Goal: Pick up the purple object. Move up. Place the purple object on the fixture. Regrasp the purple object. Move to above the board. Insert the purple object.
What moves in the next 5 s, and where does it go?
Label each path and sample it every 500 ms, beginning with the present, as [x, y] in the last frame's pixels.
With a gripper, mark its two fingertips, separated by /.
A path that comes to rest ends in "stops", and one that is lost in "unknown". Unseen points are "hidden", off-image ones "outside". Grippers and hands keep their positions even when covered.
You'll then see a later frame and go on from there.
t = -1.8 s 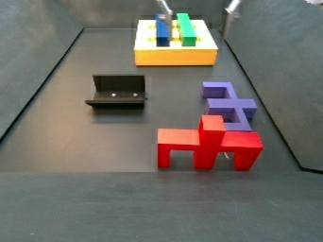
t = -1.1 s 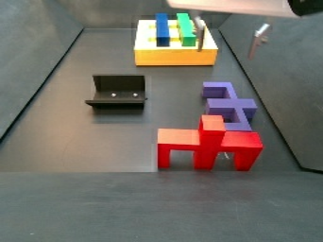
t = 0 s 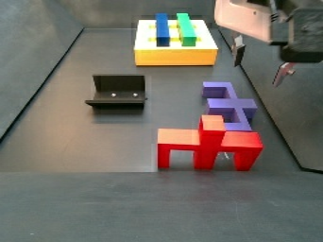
gripper: [236, 64]/[273, 82] [234, 77]/[263, 98] [236, 83]/[258, 106] [237, 89]/[253, 112] [237, 89]/[252, 112] [243, 88]/[255, 111] [242, 95]/[253, 118] [241, 99]/[252, 122] [243, 103]/[248, 113] stops

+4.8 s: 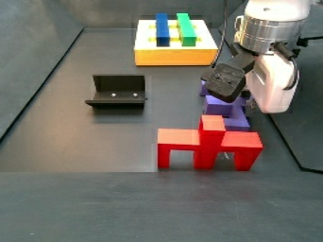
purple three-pronged block: [226, 105] [227, 100] [232, 86] [222, 70] [203, 47] [191, 35] [184, 29] [176, 24] [167, 24] [158, 24] [149, 24]
gripper: [242, 103]/[247, 114] [242, 99]/[247, 110] [250, 83]/[256, 94] [239, 73]/[245, 83] [219, 43]/[227, 52] [208, 18]/[219, 24] [197, 11]/[210, 16] [182, 5]/[196, 10] outside/[184, 3] [155, 6]/[171, 9] [145, 6]/[162, 8]

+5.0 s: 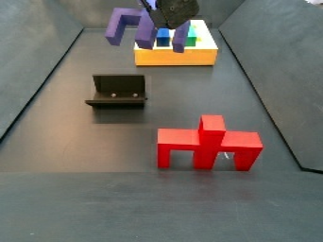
purple three-pronged block: [149, 24] [140, 28] [130, 44] [119, 63] [117, 72] [114, 78] [113, 80] stops
gripper: [145, 6]/[162, 8] [134, 11]/[151, 11] [120, 27]/[137, 26] [108, 44]/[125, 44] [106, 54]/[123, 54] [105, 60]/[121, 60] [93, 59]/[129, 59] [89, 51]/[127, 52] [86, 51]/[124, 52] [87, 54]/[125, 55] [89, 54]/[127, 55]

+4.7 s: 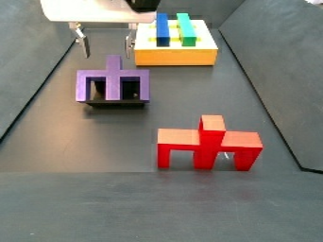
gripper: [88, 55]/[126, 56] [90, 52]/[129, 54] [93, 46]/[131, 49] [95, 48]/[133, 51] [95, 60]/[131, 62] [96, 68]/[132, 70] [97, 69]/[133, 70] [97, 70]/[134, 70] [107, 70]/[124, 70] stops

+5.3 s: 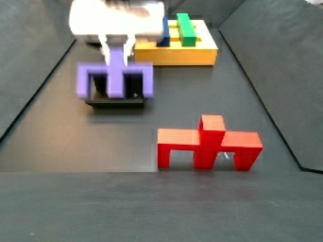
purple three-pronged block: [116, 75] [101, 3] hidden hidden hidden hidden [173, 0] [173, 0] [174, 2] [174, 5] [174, 10]
gripper: [106, 59]/[123, 59] outside outside outside outside outside outside outside outside outside [168, 0]/[179, 1]

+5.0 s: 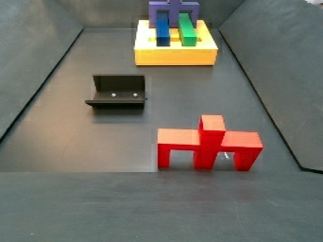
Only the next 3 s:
gripper: [168, 0]/[179, 1] [166, 1]/[178, 1] [166, 2]/[178, 2] [167, 2]/[178, 2] [166, 3]/[178, 4] [167, 4]/[179, 4] [168, 8]/[179, 8]

